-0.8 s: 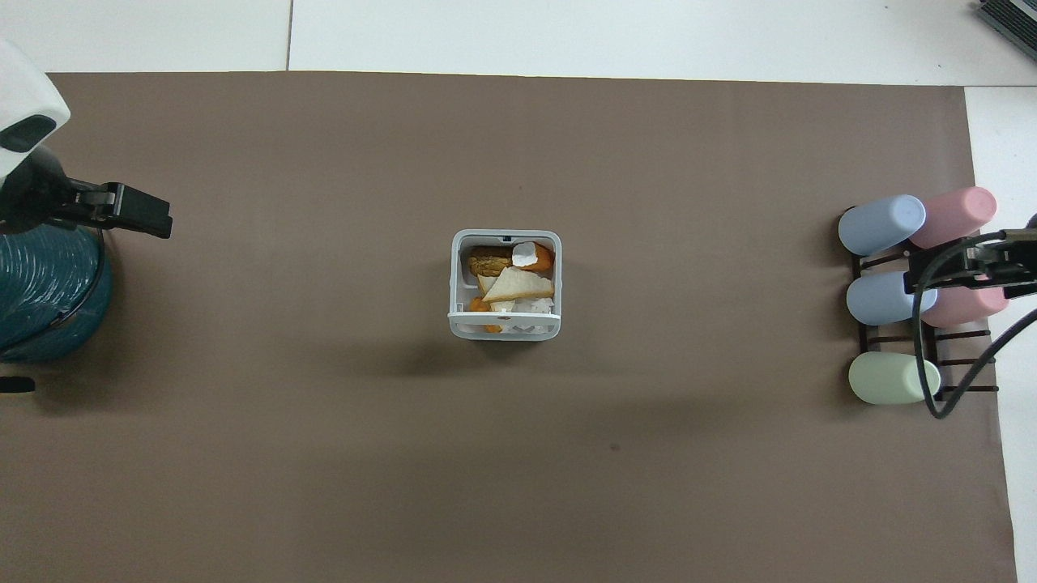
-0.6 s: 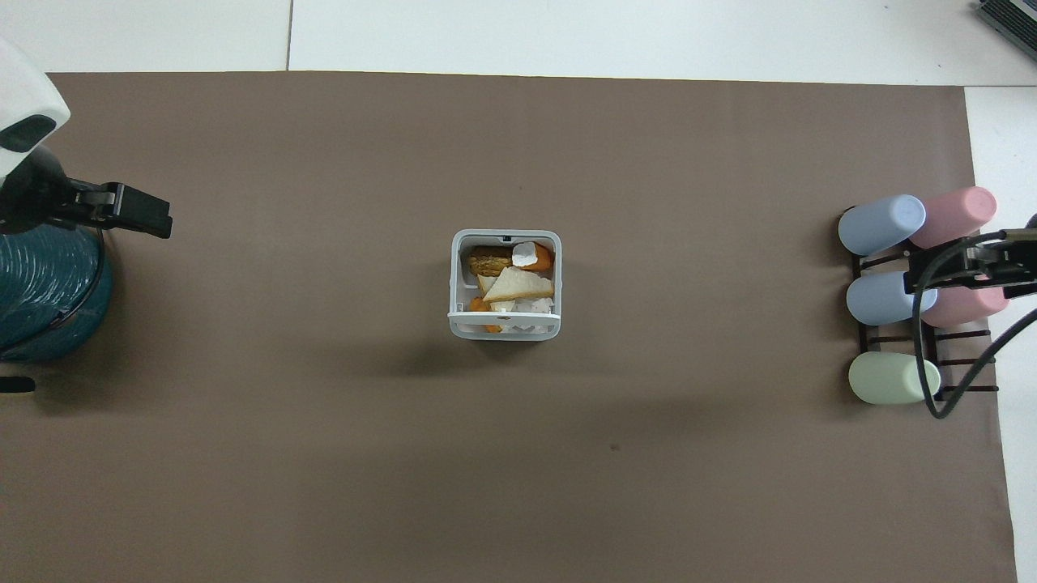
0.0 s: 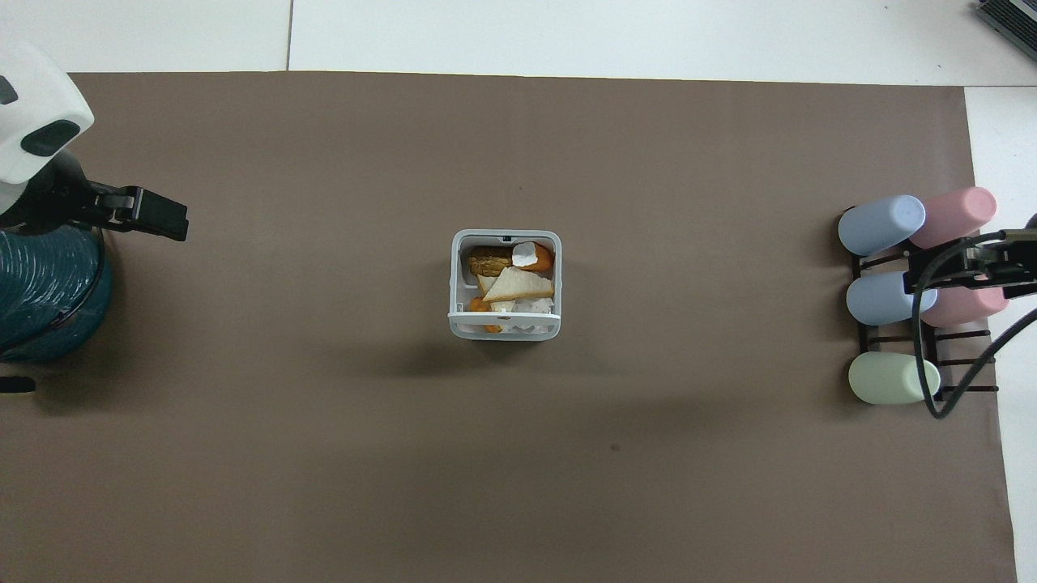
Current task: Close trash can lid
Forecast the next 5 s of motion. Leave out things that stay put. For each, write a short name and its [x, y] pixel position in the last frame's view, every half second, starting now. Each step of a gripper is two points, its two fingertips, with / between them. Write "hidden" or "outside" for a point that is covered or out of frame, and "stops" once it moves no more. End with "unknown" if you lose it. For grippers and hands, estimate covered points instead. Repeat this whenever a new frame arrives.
white trash can lid: [504, 321] [504, 321] [504, 321] [504, 321] [504, 319] [505, 309] [506, 299] [506, 289] stops
robot's left gripper: [178, 228]/[89, 220] [233, 257]/[147, 247] [331, 293]/[275, 294] [409, 323]/[408, 323] [468, 339]/[467, 339] [491, 320]/[491, 320] [498, 275]/[497, 276] [501, 255]/[500, 255] [507, 248]/[506, 248] stops

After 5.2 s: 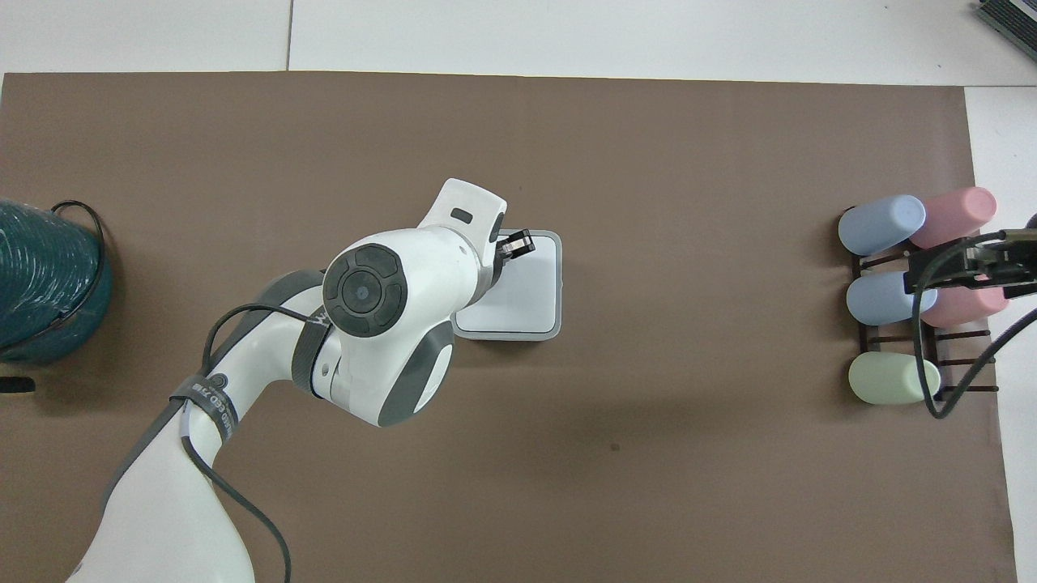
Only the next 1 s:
robot's left gripper: [508, 248]/[507, 249] [447, 228]/[447, 228] [210, 237]/[208, 237]

